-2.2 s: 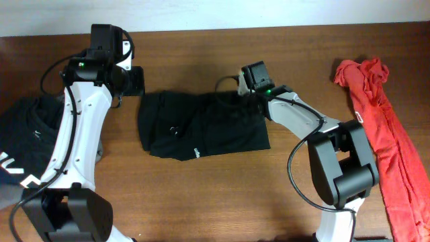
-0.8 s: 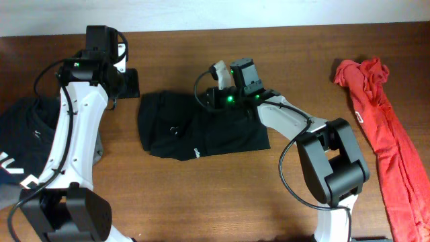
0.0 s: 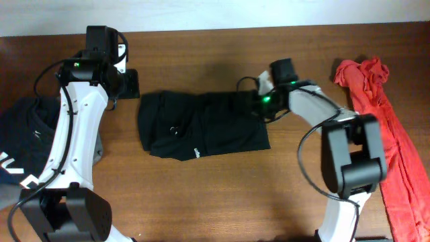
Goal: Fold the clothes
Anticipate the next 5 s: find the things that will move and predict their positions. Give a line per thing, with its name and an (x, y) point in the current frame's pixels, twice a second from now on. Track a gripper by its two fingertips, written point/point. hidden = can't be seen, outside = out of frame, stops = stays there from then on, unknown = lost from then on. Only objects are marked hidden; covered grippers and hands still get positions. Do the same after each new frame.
black garment with white logo: (202, 124) (202, 124) (202, 124) (205, 124) (213, 124) (225, 125) (228, 125) (228, 125) (226, 125) (230, 125) (216, 128)
robot's left gripper: (114, 89)/(132, 88) (113, 90)/(133, 88) (110, 103)/(138, 99) (142, 122)/(165, 118) (162, 121)/(177, 119) (172, 122)/(186, 120) (175, 124)/(189, 119) (155, 126)/(172, 118) (162, 123)/(181, 121) (179, 124)/(189, 125) (163, 129)/(163, 129)
robot's right gripper: (239, 113)/(239, 113) (192, 98)/(192, 98) (236, 79)/(238, 79) (261, 92)/(266, 93) (265, 99)/(270, 99) (266, 100)/(270, 101) (266, 100)/(270, 101) (266, 100)/(270, 101) (266, 100)/(270, 101) (266, 100)/(270, 101) (270, 99)/(274, 100)

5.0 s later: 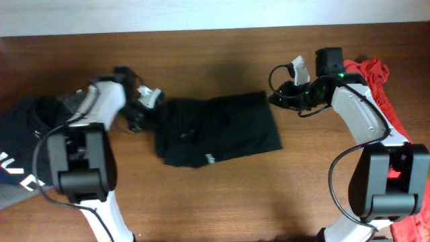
black garment with white logo: (216, 128) (197, 121) (201, 124) (205, 125) (205, 122) (205, 122) (205, 122) (205, 122) (205, 122) (207, 124) (210, 125)
robot's left gripper: (163, 129)/(163, 129) (162, 101)/(162, 101) (212, 112)/(212, 112) (211, 115)/(221, 119) (171, 104)/(184, 106) (180, 122)/(192, 125) (180, 123)/(192, 125) (180, 123)/(192, 125) (180, 123)/(192, 126) (180, 123)/(192, 126) (180, 124)/(195, 128)
robot's right gripper: (270, 99)/(274, 100) (276, 97)/(280, 98) (276, 98)/(280, 99) (276, 99)/(280, 101) (241, 114)/(250, 113) (231, 135)/(242, 130) (219, 150)/(227, 143) (211, 149)/(217, 143) (215, 148)/(223, 142) (223, 148)/(223, 148) (236, 148)/(237, 148)

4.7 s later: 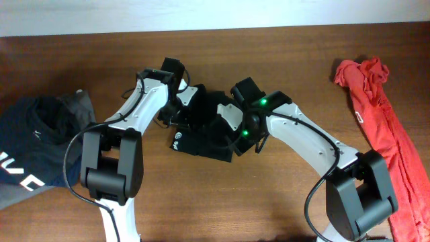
black garment with white logo: (208, 124) (210, 125) (210, 125) (211, 126) (214, 133) (158, 111) (85, 109) (39, 130) (42, 133) stops
robot's left gripper: (181, 124)/(194, 127) (177, 126)/(194, 129) (177, 102)/(198, 105) (189, 117)/(206, 117) (211, 121)/(212, 121) (160, 101)/(162, 101) (43, 108)/(47, 105) (13, 144)/(21, 133) outside/(9, 129) (55, 75)/(90, 78) (140, 76)/(178, 95)
robot's right gripper: (231, 148)/(232, 148) (239, 149)/(244, 145) (240, 133)/(250, 129) (236, 126)/(247, 123) (238, 123)/(248, 123) (240, 122)/(250, 123) (240, 121)/(250, 122) (241, 122)/(251, 123) (242, 124)/(251, 123) (256, 82)/(269, 79) (267, 79)/(302, 70)

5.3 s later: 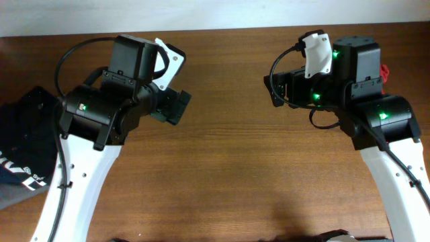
robot's left gripper: (142, 77)/(180, 97) (142, 78)/(179, 97) (142, 77)/(179, 97) (142, 78)/(179, 97) (142, 78)/(179, 97) (141, 78)/(179, 97) (136, 93)/(173, 113) (109, 74)/(153, 84) (94, 132)/(134, 132) (97, 153)/(136, 150) (101, 155)/(139, 152)
robot's right gripper: (267, 79)/(302, 70) (280, 88)/(318, 79) (356, 110)/(409, 114) (317, 149)/(356, 150) (303, 158)/(338, 157) stops

